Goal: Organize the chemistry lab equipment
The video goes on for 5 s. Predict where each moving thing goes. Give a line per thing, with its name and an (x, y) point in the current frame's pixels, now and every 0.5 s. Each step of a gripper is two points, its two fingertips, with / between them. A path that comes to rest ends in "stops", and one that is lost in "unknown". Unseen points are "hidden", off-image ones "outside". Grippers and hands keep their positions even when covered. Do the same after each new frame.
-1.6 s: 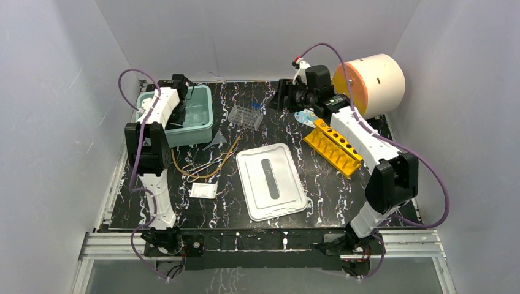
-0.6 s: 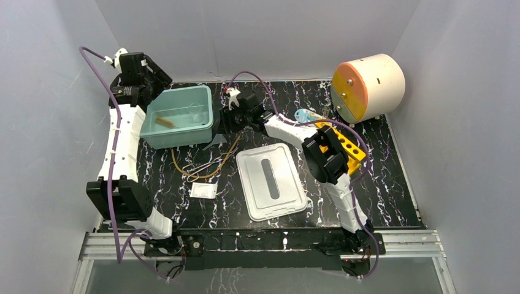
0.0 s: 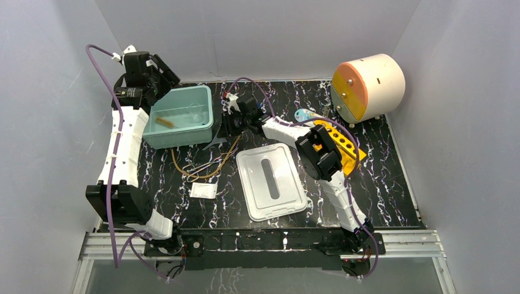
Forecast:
clear plastic funnel: (218, 139) (224, 125) (231, 111) (240, 95) (240, 92) (226, 90) (183, 97) (161, 117) (163, 124) stops
robot's left gripper: (162, 91)/(177, 78) (164, 90)/(180, 77) (174, 87)/(194, 73) (213, 99)/(222, 90) (226, 95)/(227, 91) (225, 95)/(225, 94) (177, 94)/(179, 93) (158, 113)/(160, 112) (158, 113)/(160, 112) (151, 111)/(158, 108) (152, 101)/(163, 94)
robot's right gripper: (218, 135)/(221, 134) (221, 135)/(221, 135) (233, 116)/(233, 116) (249, 91)/(249, 91) (248, 86)/(248, 86) (245, 86)/(251, 86) (247, 88)/(257, 88) (248, 90)/(258, 90) (250, 97)/(260, 96) (250, 100)/(260, 99) (229, 128)/(239, 121)

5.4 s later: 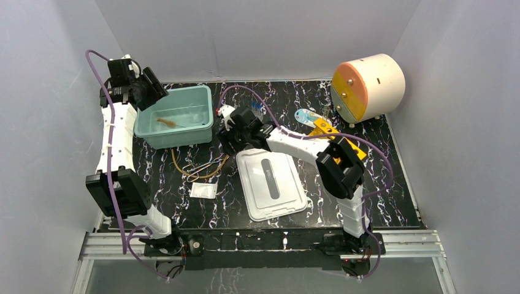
amber rubber tubing: (206, 166) (206, 166) (206, 166) (206, 166) (207, 166) (217, 163) (234, 156) (245, 122) (246, 116) (243, 112) (244, 119)
metal crucible tongs: (205, 166) (205, 166) (205, 166) (205, 166) (207, 166) (220, 164) (228, 161) stops
robot's left gripper: (155, 101)/(167, 93) (159, 109)/(171, 101) (171, 119)/(184, 112) (167, 123)/(183, 116) (156, 126)/(182, 117) (163, 128)/(189, 119) (197, 132)/(219, 130) (218, 135)/(233, 136) (230, 120)/(240, 126) (243, 118)/(250, 124) (248, 122)/(250, 124)
robot's right gripper: (225, 150)/(235, 142) (224, 153)/(233, 151) (224, 162)/(233, 163) (223, 162)/(227, 163) (228, 161)/(228, 161) (235, 138)/(235, 138) (241, 130)/(241, 130) (245, 114)/(245, 114) (246, 100)/(246, 100) (242, 98)/(242, 98) (241, 95)/(241, 95)

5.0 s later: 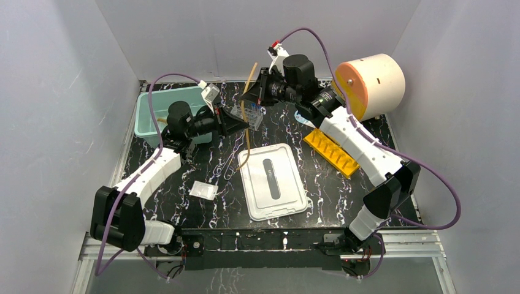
amber rubber tubing: (245, 119) (232, 121) (188, 116) (173, 116) (166, 103) (177, 112) (186, 114) stops
robot's left gripper: (250, 124)/(250, 125) (232, 102)/(233, 102) (181, 85)/(182, 85) (168, 84)/(170, 84) (157, 68)/(158, 68) (172, 96)/(173, 95) (181, 112)/(187, 109) (172, 93)/(187, 87) (175, 95)/(192, 87) (189, 104)/(206, 98) (194, 107)/(213, 104)
robot's right gripper: (243, 96)/(243, 96) (248, 95)/(263, 95) (253, 98)/(268, 99) (260, 96)/(275, 97) (265, 91)/(280, 93) (266, 92)/(281, 93) (266, 98)/(280, 99) (270, 101)/(284, 104) (256, 118)/(271, 118) (244, 134)/(257, 135) (239, 128)/(248, 128)

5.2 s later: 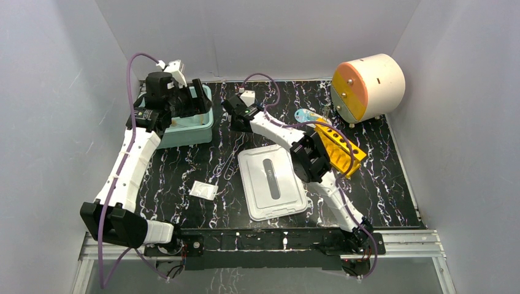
metal crucible tongs: (229, 160) (229, 160) (235, 160) (234, 160) (236, 159) (239, 160) (237, 159) (236, 156) (209, 131) (184, 108) (187, 122)
robot's left gripper: (192, 107)/(211, 103) (174, 106)/(197, 101) (175, 106)/(197, 101) (189, 117)/(210, 113) (218, 138)/(236, 134) (234, 155)/(245, 150) (244, 155)/(245, 154) (237, 143)/(238, 143) (183, 102)/(183, 101) (168, 109)/(169, 108) (175, 129)/(175, 128)
robot's right gripper: (239, 127)/(248, 128) (244, 131)/(250, 132) (247, 131)/(247, 131) (242, 129)/(243, 129) (246, 124)/(246, 124) (247, 126)/(247, 126) (244, 122)/(244, 122) (247, 105)/(258, 109) (263, 97)/(277, 100) (272, 100)/(286, 102) (273, 99)/(288, 100)

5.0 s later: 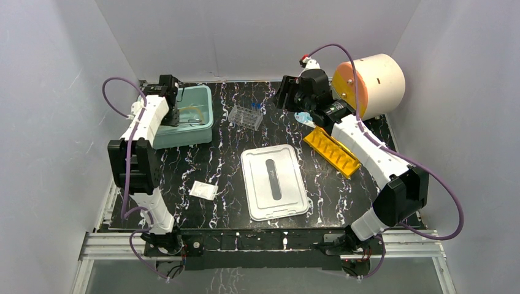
small white packet: (204, 190) (204, 190) (204, 190) (204, 190) (204, 190) (204, 190) (205, 189) (205, 187) (215, 176) (230, 159) (232, 147)
robot's left gripper: (173, 125)/(173, 124) (178, 132)/(178, 131) (175, 128)/(176, 115) (150, 114)/(159, 93) (145, 106)/(165, 90) (146, 95)/(174, 83) (147, 95)/(174, 82) (152, 97)/(179, 85) (165, 125)/(189, 110) (200, 162)/(218, 148) (228, 155)/(235, 146)
robot's right gripper: (273, 99)/(287, 101) (274, 98)/(288, 100) (274, 98)/(288, 100) (252, 116)/(267, 113) (219, 175)/(232, 162) (202, 188)/(212, 174) (207, 187)/(209, 182) (213, 183)/(213, 183) (234, 172)/(234, 172) (239, 158)/(239, 158) (240, 147)/(240, 147)

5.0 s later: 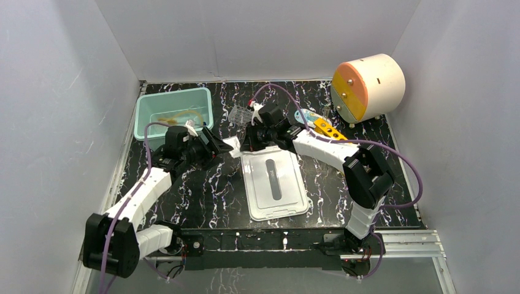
small white packet: (232, 147) (231, 147) (227, 142) (205, 113) (173, 121) (171, 122) stops
robot's left gripper: (223, 159)/(232, 148) (232, 150)/(234, 147) (231, 146)/(231, 145) (202, 109)/(202, 109) (169, 120)/(170, 118) (163, 128)/(166, 124) (161, 106)/(172, 97) (198, 106)/(221, 101) (199, 108)/(222, 103) (200, 109)/(222, 102) (222, 136)/(242, 129)
robot's right gripper: (241, 149)/(241, 149) (238, 149)/(238, 149) (240, 142)/(249, 139) (257, 124)/(271, 121) (260, 127)/(274, 124) (264, 128)/(279, 125) (273, 132)/(290, 129) (293, 167)/(306, 166) (296, 177)/(302, 176) (298, 175)/(302, 174) (298, 168)/(301, 167)

